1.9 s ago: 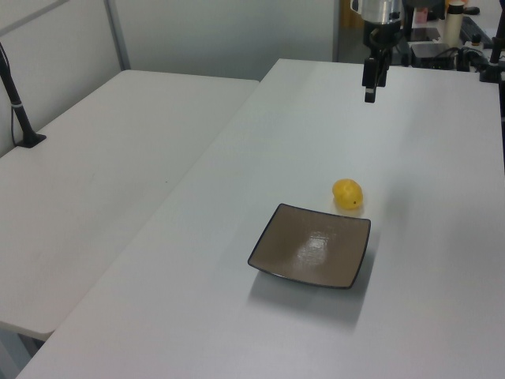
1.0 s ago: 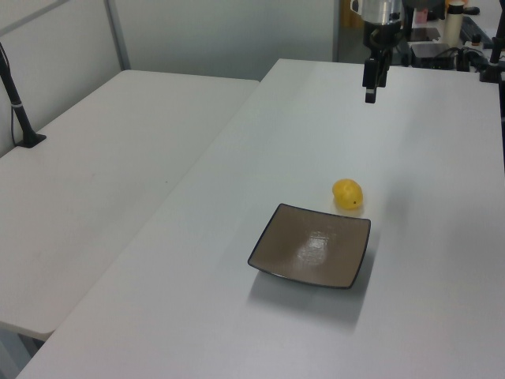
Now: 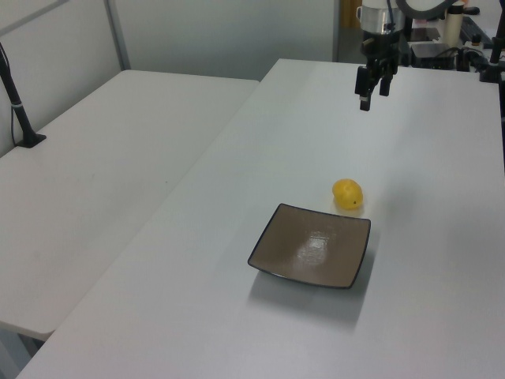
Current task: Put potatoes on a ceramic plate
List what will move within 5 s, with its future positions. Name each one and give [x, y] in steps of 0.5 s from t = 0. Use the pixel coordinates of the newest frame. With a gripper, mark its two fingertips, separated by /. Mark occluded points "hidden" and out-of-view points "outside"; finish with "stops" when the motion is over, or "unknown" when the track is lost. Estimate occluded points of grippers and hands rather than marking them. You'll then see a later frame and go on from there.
yellow potato: [347, 194] [347, 194] [347, 194] [347, 194] [347, 194] [347, 194] [347, 194] [347, 194] [350, 194] [350, 193] [338, 173]
gripper: [383, 97]/[366, 111] [378, 109]/[354, 120] [376, 126]/[345, 133] [369, 147]/[337, 151] [365, 168]/[334, 175] [359, 171]/[328, 178] [361, 179]/[331, 187] [362, 189]/[332, 198] [359, 193]/[335, 200] [358, 193]/[336, 199] [348, 179]/[326, 184]

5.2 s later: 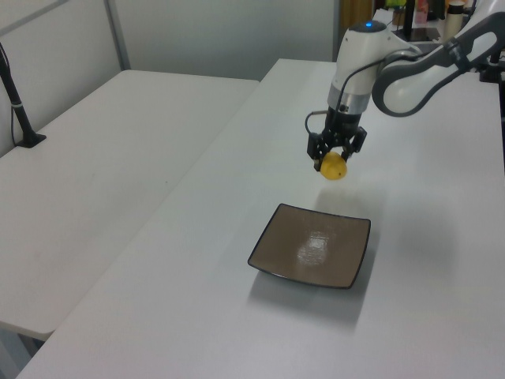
yellow potato: [333, 166] [315, 160] [310, 178] [305, 205] [303, 252] [327, 240] [302, 247] [311, 246] [325, 244] stops
gripper: [341, 167]/[318, 170] [323, 161]/[299, 161] [317, 181]/[292, 182] [317, 197]/[289, 199] [318, 198]/[288, 201] [326, 191]/[294, 199] [355, 168]/[335, 190] [375, 140]/[368, 164] [378, 104]/[367, 119] [375, 105]/[364, 120] [381, 108]/[371, 124]

